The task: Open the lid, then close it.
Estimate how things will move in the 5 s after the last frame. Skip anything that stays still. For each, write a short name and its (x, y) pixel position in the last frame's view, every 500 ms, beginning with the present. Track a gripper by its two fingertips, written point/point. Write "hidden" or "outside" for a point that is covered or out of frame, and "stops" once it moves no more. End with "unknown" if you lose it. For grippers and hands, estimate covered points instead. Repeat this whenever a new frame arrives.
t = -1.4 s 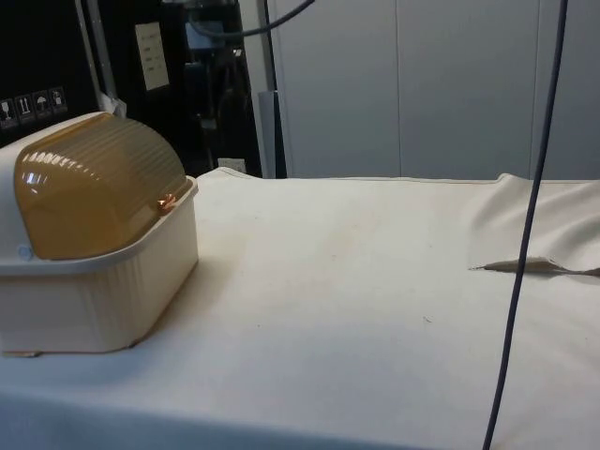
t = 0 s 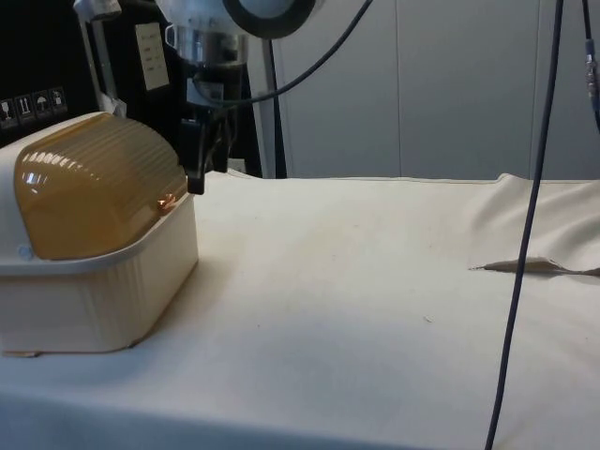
black robot gripper: (196, 192)/(220, 171) (181, 205)/(205, 182) (173, 209)/(197, 186) (174, 214)/(199, 190) (178, 219)/(202, 195) (172, 217)/(197, 192) (176, 217)/(193, 202) (181, 207)/(188, 200) (183, 202)/(187, 197) (179, 203)/(184, 198) (177, 205)/(182, 200)

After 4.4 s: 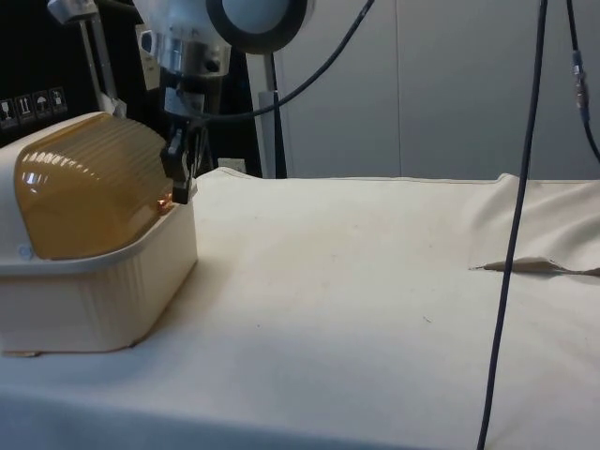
translucent amber lid: (97, 186) (97, 186) (97, 186) (97, 186) (97, 186) (97, 186) (89, 180) (81, 175) (77, 173) (73, 171) (70, 170)
black robot gripper: (180, 202)/(185, 198) (176, 204)/(181, 200) (180, 206)/(185, 202) (179, 207)/(184, 203) (176, 208)/(181, 203) (175, 208)/(179, 203) (166, 193)/(172, 189) (157, 175)/(162, 171) (140, 156)/(146, 153) (122, 136)/(127, 133) (107, 118)/(112, 115)

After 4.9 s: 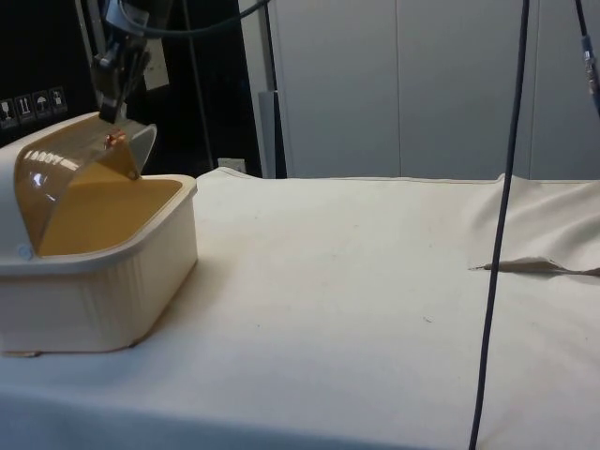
translucent amber lid: (70, 170) (70, 170) (69, 170) (67, 169) (62, 168) (56, 168) (49, 168) stops
black robot gripper: (107, 121)/(112, 118) (106, 107)/(112, 104) (119, 127)/(125, 124) (131, 158)/(137, 154) (118, 167)/(124, 163) (99, 156)/(104, 152) (79, 141)/(85, 138) (68, 127)/(74, 124) (58, 103)/(64, 100) (45, 71)/(52, 69) (47, 54)/(53, 53)

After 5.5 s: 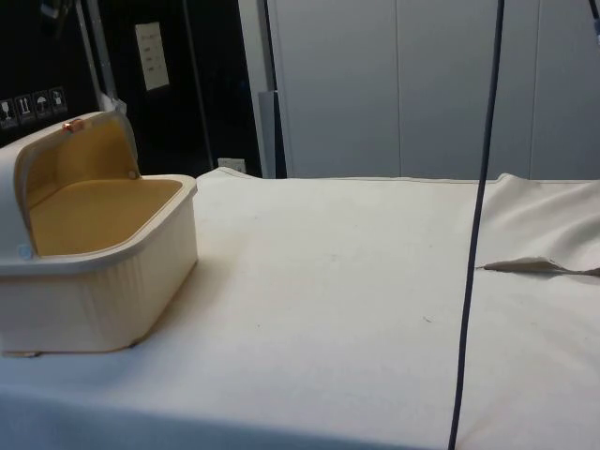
black robot gripper: (49, 37)/(55, 36) (64, 50)/(70, 48) (57, 48)/(63, 46) (43, 43)/(49, 41) (26, 47)/(33, 46) (32, 74)/(38, 72) (34, 97)/(40, 95) (30, 106)/(36, 103) (33, 111)/(40, 108) (37, 115)/(44, 112) (43, 121)/(49, 118)

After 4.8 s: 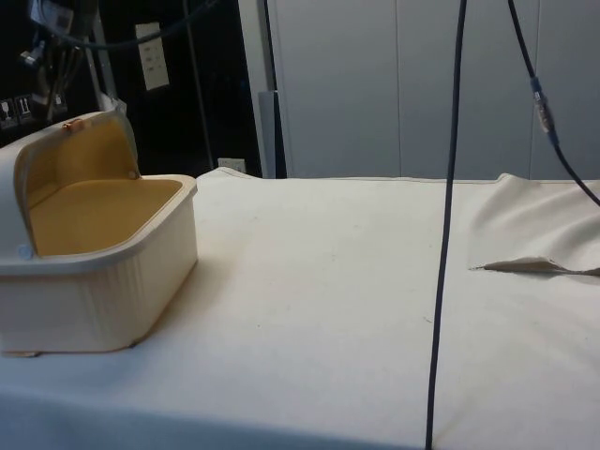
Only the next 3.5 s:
translucent amber lid: (51, 169) (52, 169) (58, 168) (71, 170) (83, 176) (97, 186) stops
black robot gripper: (39, 118)/(46, 115) (50, 124)/(56, 121) (69, 128)/(75, 125) (98, 138)/(103, 135) (128, 153)/(133, 150) (149, 165)/(154, 162) (173, 174)/(178, 170) (202, 173)/(206, 170)

